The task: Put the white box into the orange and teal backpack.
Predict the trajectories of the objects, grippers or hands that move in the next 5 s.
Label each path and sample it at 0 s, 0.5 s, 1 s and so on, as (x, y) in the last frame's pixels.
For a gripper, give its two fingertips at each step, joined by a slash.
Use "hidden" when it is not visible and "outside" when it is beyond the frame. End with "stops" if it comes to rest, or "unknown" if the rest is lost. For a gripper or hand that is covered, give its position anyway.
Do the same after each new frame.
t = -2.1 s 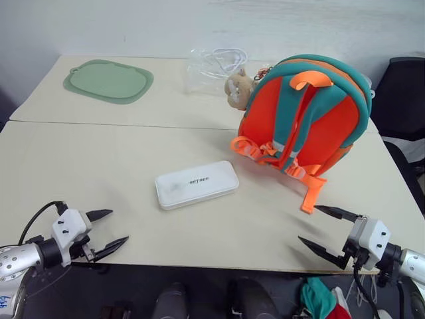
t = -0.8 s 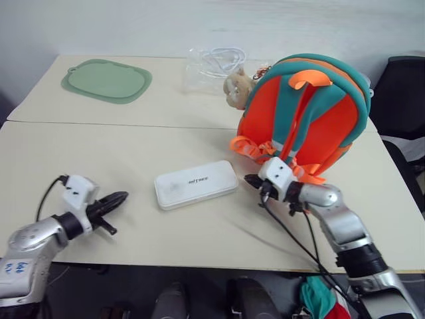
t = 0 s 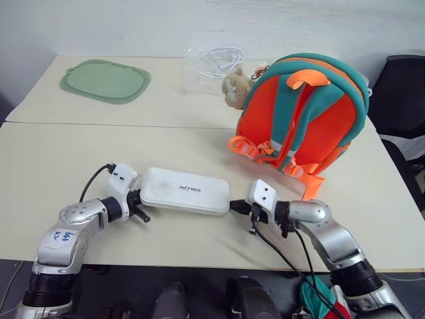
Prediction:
white box: (185, 191) (195, 194) (200, 194) (198, 194) (203, 193) (188, 178) (157, 176) (135, 163) (115, 144) (116, 150) (133, 165)
orange and teal backpack: (303, 117) (303, 117) (303, 117) (303, 117) (303, 117) (303, 117) (302, 117) (298, 116) (282, 125) (262, 166) (265, 165)
beige plush keychain: (238, 90) (238, 90) (238, 90) (238, 90) (238, 90) (238, 90) (238, 90) (234, 88) (214, 103) (177, 169) (187, 184)
left gripper: (157, 195)/(158, 197) (139, 190)/(143, 194) (149, 187)/(157, 185) (170, 195)/(179, 191) (180, 195)/(185, 193) (165, 189)/(171, 185) (137, 191)/(142, 189) (116, 181)/(120, 179) (100, 164)/(104, 161) (104, 167)/(108, 166) (110, 182)/(115, 183)
right gripper: (229, 202)/(228, 205) (244, 200)/(242, 202) (244, 193)/(243, 195) (240, 194)/(240, 196) (244, 194)/(243, 197) (265, 196)/(264, 199) (298, 156)/(292, 161) (254, 142)/(247, 144) (239, 151)/(232, 153) (264, 202)/(260, 209) (257, 199)/(252, 205)

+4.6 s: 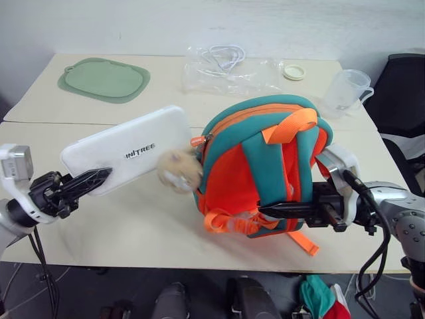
white box: (128, 150) (134, 169) (156, 175) (187, 168) (199, 162) (229, 154) (256, 156) hidden hidden hidden hidden
orange and teal backpack: (262, 165) (265, 165) (273, 164) (284, 164) (292, 165) (296, 165) (292, 165) (288, 164) (289, 165) (286, 163) (278, 162)
beige plush keychain: (180, 171) (189, 187) (203, 195) (216, 192) (221, 187) (223, 178) (215, 176) (213, 171) (215, 168) (202, 164) (184, 173)
left gripper: (108, 170)/(113, 169) (110, 185)/(116, 187) (129, 182)/(135, 191) (158, 167)/(162, 181) (171, 162)/(175, 176) (204, 152)/(206, 167) (240, 151)/(240, 166) (242, 148)/(243, 166) (221, 150)/(224, 173) (194, 152)/(197, 171) (176, 167)/(177, 175)
right gripper: (262, 203)/(258, 209) (255, 199)/(251, 204) (250, 196)/(246, 201) (249, 198)/(244, 203) (250, 200)/(245, 205) (251, 200)/(247, 206) (250, 201)/(245, 207) (249, 200)/(244, 205) (251, 198)/(246, 204) (252, 195)/(247, 200) (250, 191)/(246, 196)

